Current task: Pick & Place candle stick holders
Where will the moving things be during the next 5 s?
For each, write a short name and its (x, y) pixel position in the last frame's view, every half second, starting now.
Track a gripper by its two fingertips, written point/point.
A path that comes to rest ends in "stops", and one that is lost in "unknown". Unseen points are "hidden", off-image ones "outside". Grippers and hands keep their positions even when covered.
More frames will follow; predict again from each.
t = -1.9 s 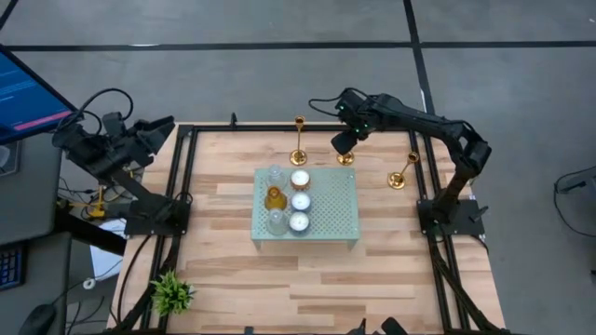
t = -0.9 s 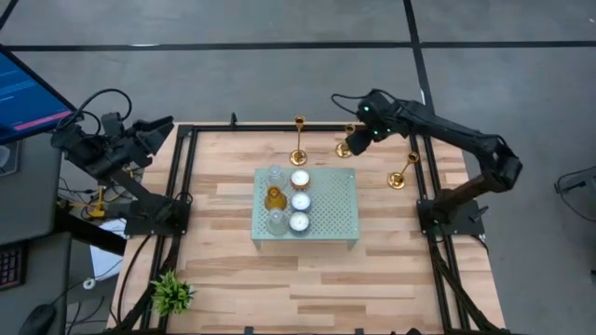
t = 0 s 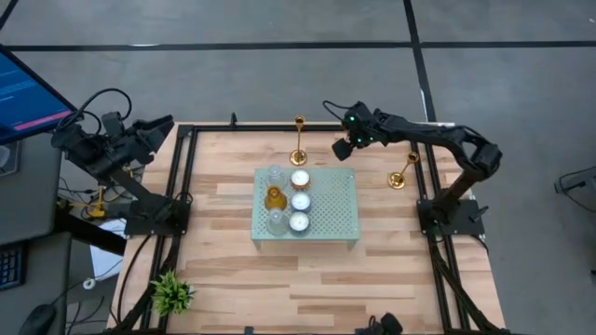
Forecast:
short gold candlestick holder: (344, 140) (341, 138) (338, 136) (338, 136) (338, 136) (338, 136) (337, 136) (341, 127) (345, 131) (337, 159) (334, 170)
robot's right gripper: (338, 147)/(348, 140) (340, 138)/(345, 135) (343, 134)/(343, 134) (346, 131)/(348, 130) (340, 145)/(348, 137) (333, 140)/(341, 133) (331, 136)/(335, 133) (334, 128)/(334, 128) (346, 118)/(346, 118) (330, 160)/(330, 160) (331, 165)/(331, 165)

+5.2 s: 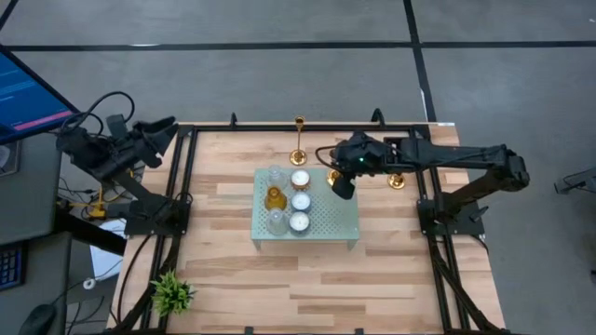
robot's left gripper: (176, 117)/(180, 124) (180, 120)/(183, 128) (180, 120)/(183, 127) (179, 120)/(183, 127) (183, 122)/(188, 130) (187, 124)/(194, 132) (187, 118)/(196, 127) (184, 110)/(195, 119) (180, 104)/(192, 111) (179, 99)/(191, 105) (177, 96)/(190, 101)
robot's right gripper: (331, 165)/(331, 165) (330, 164)/(330, 164) (330, 163)/(330, 163) (328, 169)/(328, 169) (328, 171)/(329, 167) (326, 170)/(331, 153) (338, 152)/(347, 135) (389, 163)/(406, 157) (394, 189)/(412, 189) (397, 174)/(415, 175) (396, 168)/(407, 169)

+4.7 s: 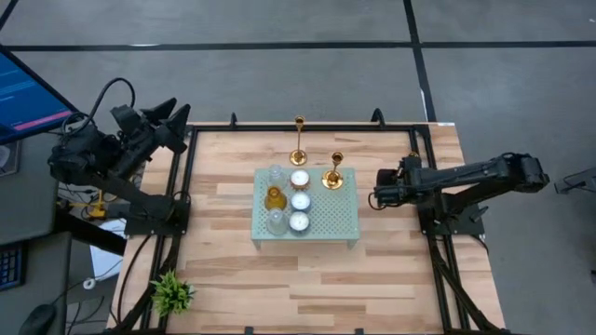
medium gold candlestick holder: (403, 170) (402, 168) (397, 158) (381, 160) (356, 174) (334, 188) (331, 190) stops
robot's left gripper: (178, 98)/(191, 104) (176, 96)/(189, 101) (177, 96)/(190, 101) (177, 96)/(190, 102) (177, 96)/(190, 102) (178, 97)/(191, 102) (180, 97)/(192, 103) (180, 97)/(192, 103) (180, 97)/(192, 103) (180, 97)/(192, 104) (190, 101)/(203, 110)
robot's right gripper: (396, 171)/(413, 172) (402, 167)/(403, 167) (395, 164)/(395, 164) (383, 145)/(383, 145) (349, 186)/(349, 186) (331, 188)/(331, 188) (330, 189)/(330, 189) (329, 189)/(329, 189) (329, 190)/(330, 188) (328, 193)/(332, 186) (330, 196)/(338, 184)

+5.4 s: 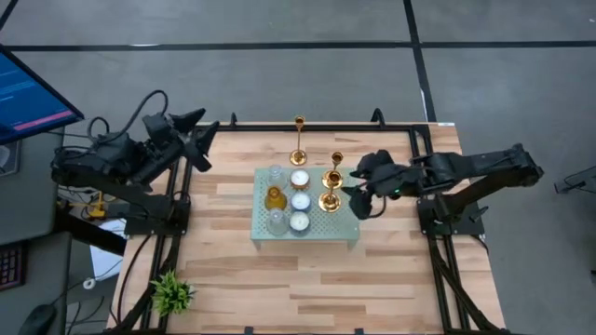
tall gold candlestick holder: (299, 141) (299, 141) (299, 141) (299, 141) (299, 141) (299, 142) (299, 142) (282, 140) (265, 137) (267, 158) (296, 210)
robot's left gripper: (206, 108)/(219, 119) (254, 114)/(259, 127) (267, 112)/(267, 125) (283, 122)/(281, 135) (297, 125)/(296, 138) (308, 127)/(306, 140) (307, 129)/(307, 132) (303, 113)/(303, 114) (261, 90)/(261, 91) (247, 146)/(247, 147) (296, 203)/(296, 204)
robot's right gripper: (341, 189)/(349, 176) (353, 179)/(360, 167) (353, 184)/(361, 173) (353, 183)/(361, 173) (353, 179)/(361, 170) (353, 179)/(361, 170) (353, 179)/(362, 170) (354, 178)/(363, 170) (369, 170)/(381, 164) (390, 165)/(404, 159) (395, 165)/(408, 157)

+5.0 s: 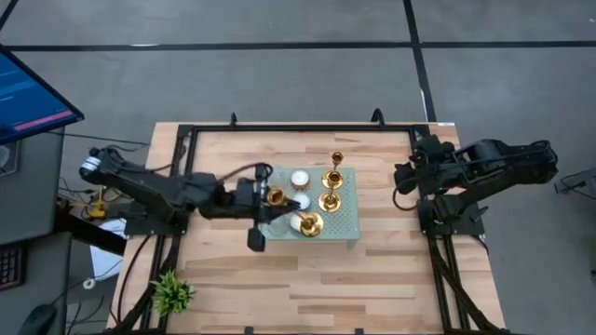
tall gold candlestick holder: (295, 212) (316, 197) (333, 208) stops
robot's left gripper: (294, 202)/(294, 203) (319, 189)/(319, 190) (342, 195)/(342, 196) (343, 202)/(343, 202) (343, 203)/(343, 203) (344, 202)/(344, 203) (345, 202)/(345, 203) (345, 201)/(345, 203) (345, 200)/(347, 208) (345, 196)/(347, 211) (320, 181)/(324, 200)
robot's right gripper: (395, 165)/(408, 158) (395, 167)/(408, 159) (395, 169)/(408, 161) (395, 171)/(407, 163) (395, 171)/(407, 163) (395, 171)/(407, 163) (395, 171)/(407, 163) (395, 173)/(407, 164) (395, 173)/(407, 164) (395, 175)/(407, 166) (395, 179)/(406, 170)

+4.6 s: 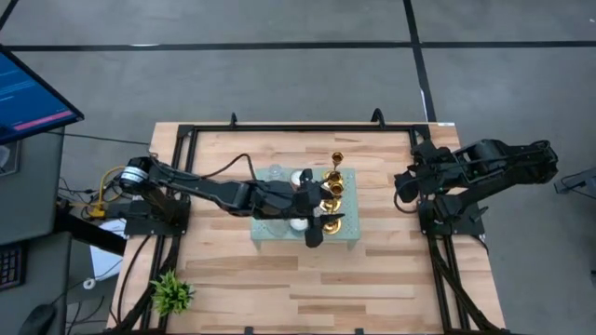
robot's left gripper: (342, 196)/(345, 213) (304, 176)/(309, 195) (216, 120)/(217, 128) (207, 137)/(207, 137) (228, 163)/(228, 163) (214, 172)/(214, 172) (217, 177)/(217, 177) (224, 184)/(224, 184) (233, 192)/(233, 192) stops
robot's right gripper: (395, 176)/(407, 168) (393, 175)/(404, 165) (420, 145)/(421, 127) (464, 135)/(462, 122) (425, 149)/(426, 141) (400, 169)/(400, 166) (384, 192)/(384, 192) (376, 203)/(376, 203) stops

